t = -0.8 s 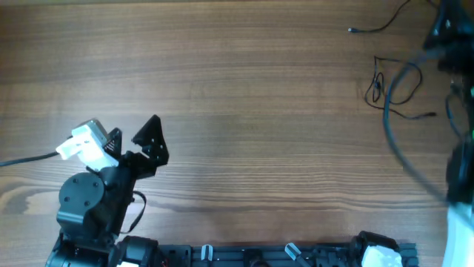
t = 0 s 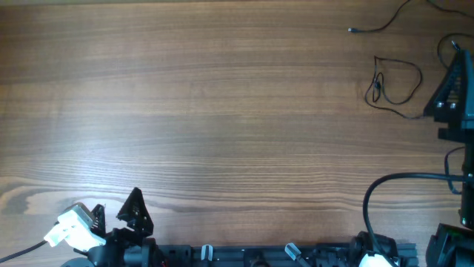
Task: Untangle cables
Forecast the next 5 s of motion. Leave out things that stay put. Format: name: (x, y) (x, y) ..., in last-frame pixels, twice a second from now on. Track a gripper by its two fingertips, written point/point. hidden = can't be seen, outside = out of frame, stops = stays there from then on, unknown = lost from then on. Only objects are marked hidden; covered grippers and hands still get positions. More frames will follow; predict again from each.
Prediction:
robot's left gripper: (102, 204)/(137, 189) (88, 169)/(123, 157) (125, 143)/(160, 138) (134, 143)/(169, 142) stops
robot's right gripper: (466, 50)/outside (470, 70)/outside (473, 94)/outside outside outside (445, 240)/outside (375, 127)/(421, 123) (354, 131)/(391, 135) stops

